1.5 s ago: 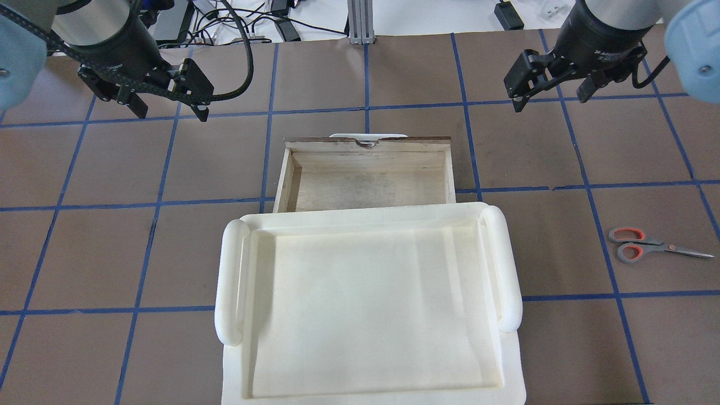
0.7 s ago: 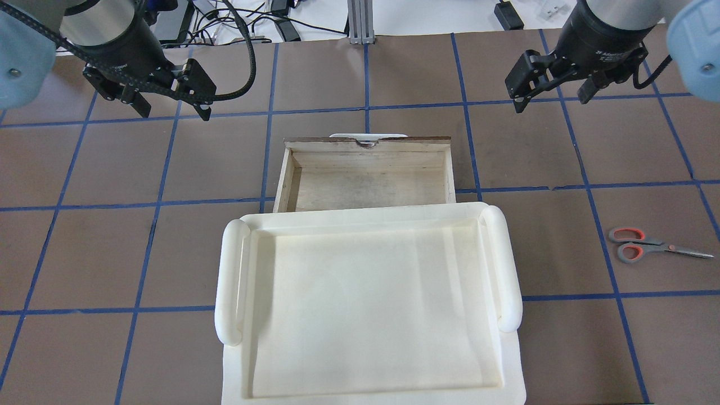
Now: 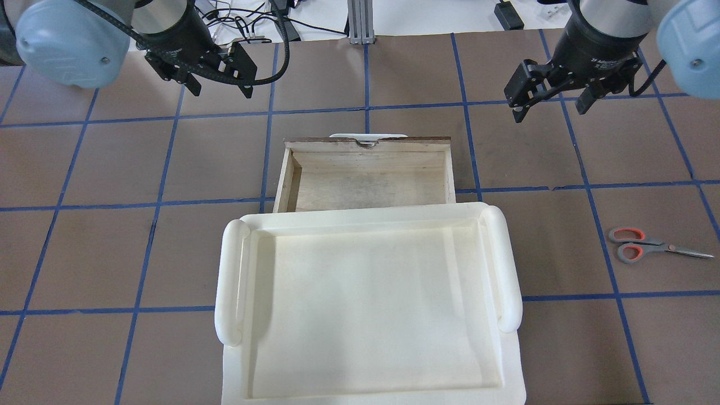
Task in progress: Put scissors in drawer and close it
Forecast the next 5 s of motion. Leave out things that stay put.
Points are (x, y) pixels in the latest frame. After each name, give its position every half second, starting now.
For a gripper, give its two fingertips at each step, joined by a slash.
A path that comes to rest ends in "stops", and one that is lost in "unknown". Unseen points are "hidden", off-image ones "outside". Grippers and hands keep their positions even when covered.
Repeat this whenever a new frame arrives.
robot's left gripper: (199, 91)/(247, 93) (232, 87)/(276, 89) (232, 88)/(275, 89) (196, 96)/(243, 95) (151, 108)/(205, 106) (137, 106)/(192, 103) (138, 106)/(193, 102) (140, 107)/(195, 104) (142, 114)/(197, 111) stops
robot's right gripper: (519, 116)/(578, 108) (532, 155)/(582, 141) (591, 201)/(618, 178) (650, 225)/(656, 191) (667, 230)/(656, 193) (667, 250)/(651, 212) (667, 256)/(652, 222) (672, 268)/(659, 235) (672, 264)/(660, 233) stops

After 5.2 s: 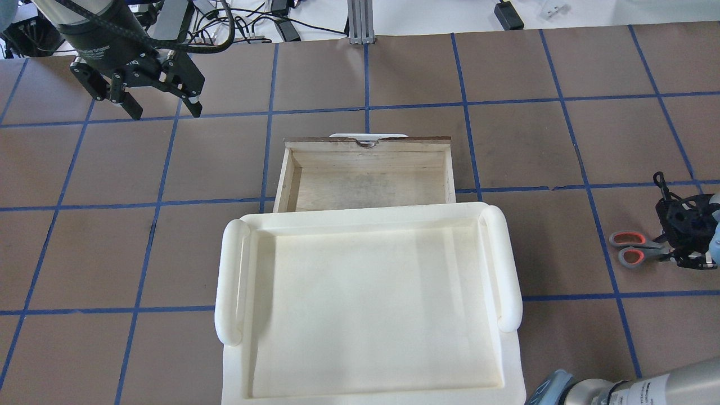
scissors with orange-grey handles: (658, 251) (660, 217) (662, 183) (641, 155) (557, 142) (476, 132) (428, 154) (380, 175) (359, 188) (355, 197) (353, 200)
robot's right gripper: (666, 257)/(660, 239) (668, 251)/(664, 240) (684, 212)/(680, 200) (663, 144)/(658, 132) (581, 121)/(577, 108) (483, 138)/(482, 124) (404, 156)/(405, 143) (371, 182)/(372, 169) (364, 196)/(365, 184) (363, 205)/(363, 193) (363, 206)/(363, 193)

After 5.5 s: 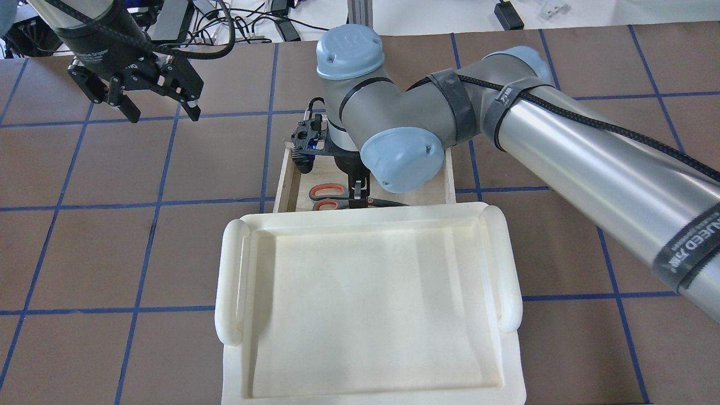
robot's left gripper: (141, 119)/(196, 116) (147, 102)/(201, 99) (170, 75)/(222, 75) (213, 86)/(259, 88) (245, 100)/(285, 101) (261, 111)/(299, 112) (265, 123)/(302, 123) (267, 132)/(305, 131) (265, 139)/(303, 137) (262, 141)/(301, 139) (261, 146)/(300, 143)
robot's right gripper: (362, 213)/(364, 174) (395, 175)/(402, 131) (489, 133)/(513, 89) (523, 124)/(576, 97) (515, 125)/(578, 114) (527, 122)/(593, 116) (529, 113)/(595, 108) (521, 89)/(588, 91) (504, 92)/(569, 95) (507, 92)/(572, 96) (511, 101)/(576, 105)

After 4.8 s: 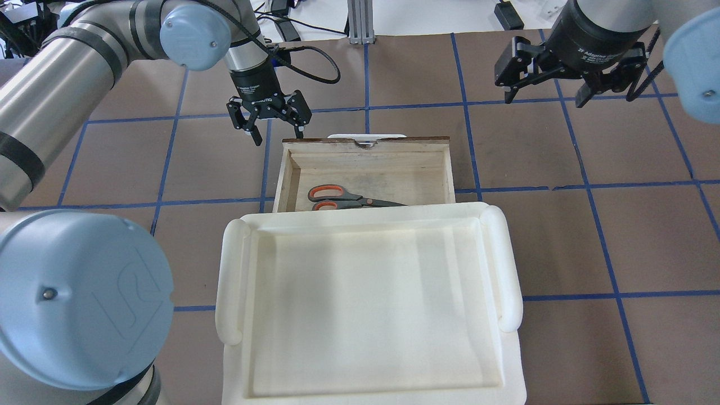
scissors with orange-grey handles: (352, 202) (349, 205) (345, 207) (344, 209) (344, 210) (343, 211) stops
wooden drawer with white handle: (366, 183) (363, 184) (360, 187) (358, 188) (358, 189) (357, 190) stops
robot's left gripper: (262, 143)/(301, 140) (260, 148)/(299, 145) (251, 152)/(292, 148) (250, 156)/(291, 152) (249, 158)/(290, 154) (253, 151)/(293, 146) (270, 138)/(310, 134) (304, 139)/(346, 132) (324, 145)/(367, 135) (331, 152)/(373, 141) (330, 158)/(373, 147)

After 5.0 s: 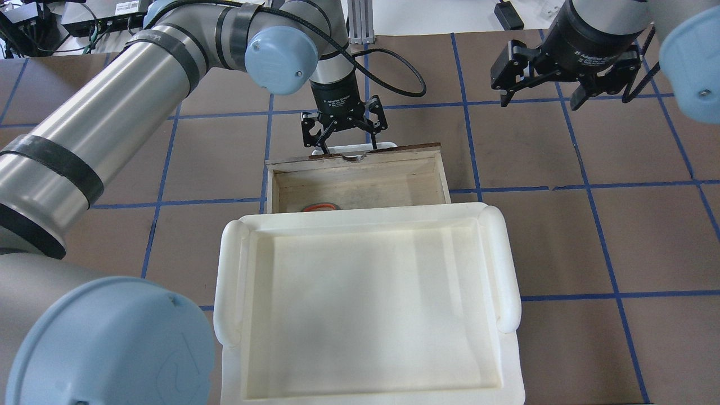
wooden drawer with white handle: (357, 196) (357, 202) (357, 208) (357, 214) (357, 219) (358, 228) (360, 235) (359, 245) hidden hidden hidden
robot's left gripper: (330, 158)/(373, 148) (330, 164)/(373, 153) (329, 169)/(374, 159) (329, 174)/(373, 164) (328, 178)/(373, 168) (330, 186)/(376, 176) (334, 193)/(380, 183) (332, 203)/(379, 193) (335, 216)/(383, 205) (336, 226)/(385, 213) (337, 230)/(386, 218)

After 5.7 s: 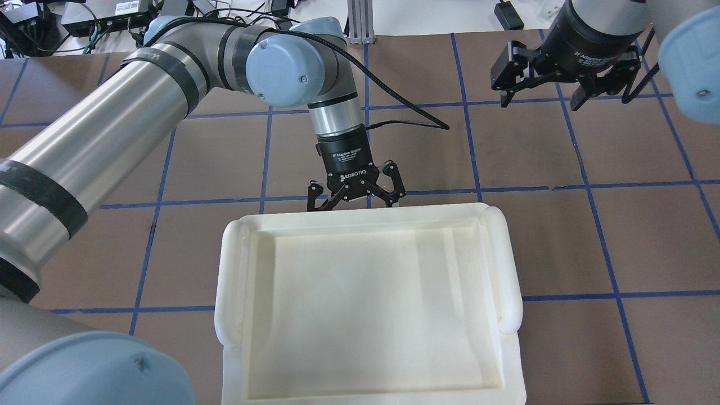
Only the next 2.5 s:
robot's left gripper: (342, 238)/(391, 225) (332, 220)/(382, 204) (254, 153)/(306, 144) (182, 96)/(237, 92) (154, 85)/(209, 85) (137, 93)/(196, 92)

